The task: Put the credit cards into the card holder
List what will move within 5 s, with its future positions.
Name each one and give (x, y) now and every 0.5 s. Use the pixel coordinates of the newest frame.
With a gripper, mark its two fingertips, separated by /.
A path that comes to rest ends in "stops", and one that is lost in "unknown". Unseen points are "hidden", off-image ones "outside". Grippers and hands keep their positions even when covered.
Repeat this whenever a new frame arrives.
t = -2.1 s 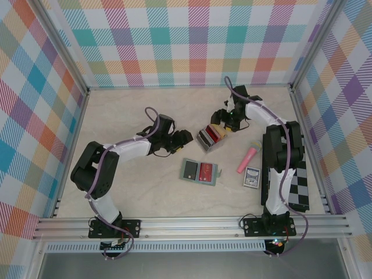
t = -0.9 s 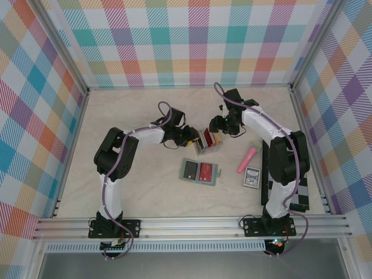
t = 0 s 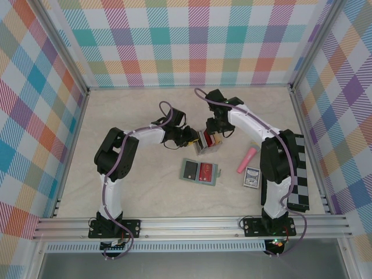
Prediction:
orange credit card: (216, 137) (216, 137) (216, 137) (216, 137) (215, 136) (216, 135) (214, 158) (216, 170) (214, 171) (212, 171) (211, 171)
robot's left gripper: (195, 141)/(197, 139) (195, 141)/(198, 140) (195, 141)/(198, 140) (195, 141)/(198, 140) (194, 141)/(197, 139) (189, 144)/(195, 141) (179, 157)/(186, 153) (180, 167)/(187, 163) (180, 168)/(187, 165) stops
robot's right gripper: (213, 131)/(225, 128) (216, 134)/(226, 131) (216, 132)/(222, 130) (217, 132)/(219, 131) (216, 129)/(217, 129) (217, 132)/(218, 132) (217, 161)/(218, 161) (217, 167)/(217, 167) (215, 170)/(215, 170) stops

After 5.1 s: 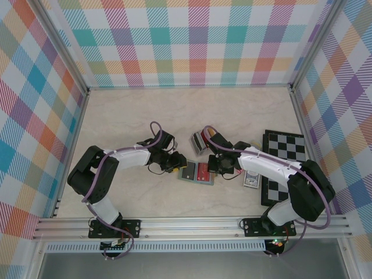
orange credit card: (211, 170) (211, 170) (210, 170) (210, 169) (210, 170) (209, 169) (209, 168) (212, 169) (213, 170) (210, 167) (206, 163)
robot's right gripper: (214, 169)/(214, 169) (212, 168)/(212, 168) (212, 168)/(212, 168) (209, 167)/(210, 167) (213, 167)/(213, 167) (212, 168)/(213, 168) (208, 166)/(209, 166) (215, 167)/(215, 167) (214, 167)/(214, 168) (211, 166)/(211, 166) (208, 162)/(208, 162)

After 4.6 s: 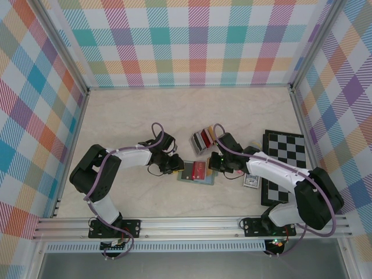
orange credit card: (209, 166) (205, 162) (203, 163) (201, 165) (200, 165) (199, 166) (203, 167) (206, 165) stops
robot's left gripper: (180, 171)/(183, 170) (180, 171)/(183, 170) (176, 166)/(183, 164) (180, 161)/(188, 158) (188, 166)/(196, 163) (189, 168)/(195, 166) (190, 169)/(196, 167) (191, 163)/(198, 161) (194, 165)/(201, 164) (195, 166)/(201, 164) (191, 166)/(199, 165)
robot's right gripper: (210, 165)/(211, 165) (206, 161)/(207, 161) (204, 163)/(205, 163) (202, 164)/(202, 164) (201, 164)/(201, 165) (201, 164)/(201, 165) (205, 165)/(205, 165) (208, 164)/(208, 164) (207, 164)/(208, 164) stops

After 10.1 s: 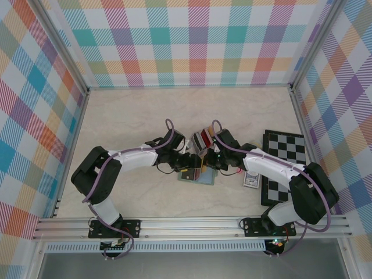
orange credit card: (203, 163) (204, 163) (204, 164) (203, 164) (204, 165) (205, 166) (202, 164) (200, 164) (188, 165) (194, 171) (202, 169)
robot's left gripper: (191, 169)/(201, 167) (191, 164)/(201, 162) (192, 168)/(200, 166) (192, 168)/(202, 166) (193, 169)/(201, 167) (193, 168)/(201, 167) (185, 165)/(193, 163) (174, 160)/(183, 158) (169, 165)/(176, 161) (173, 168)/(178, 165) (173, 169)/(181, 166)
robot's right gripper: (204, 163)/(204, 163) (205, 163)/(205, 163) (205, 164)/(205, 164) (205, 164)/(205, 164) (204, 163)/(205, 164) (207, 165)/(207, 165) (202, 163)/(203, 163) (205, 162)/(205, 162) (187, 164)/(187, 164) (195, 167)/(195, 167) (203, 167)/(203, 168)

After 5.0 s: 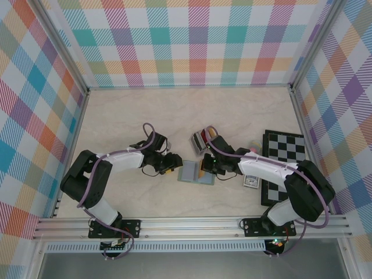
orange credit card: (202, 169) (198, 169) (198, 169) (197, 169) (195, 170) (191, 171) (188, 171) stops
robot's right gripper: (203, 167)/(203, 168) (198, 168)/(198, 168) (199, 164)/(199, 164) (199, 168)/(199, 168) (197, 169)/(197, 169) (194, 171)/(194, 171) (190, 170)/(193, 171) (190, 170)/(192, 171) (193, 169)/(195, 170) (191, 172)/(192, 172) (196, 169)/(199, 169)

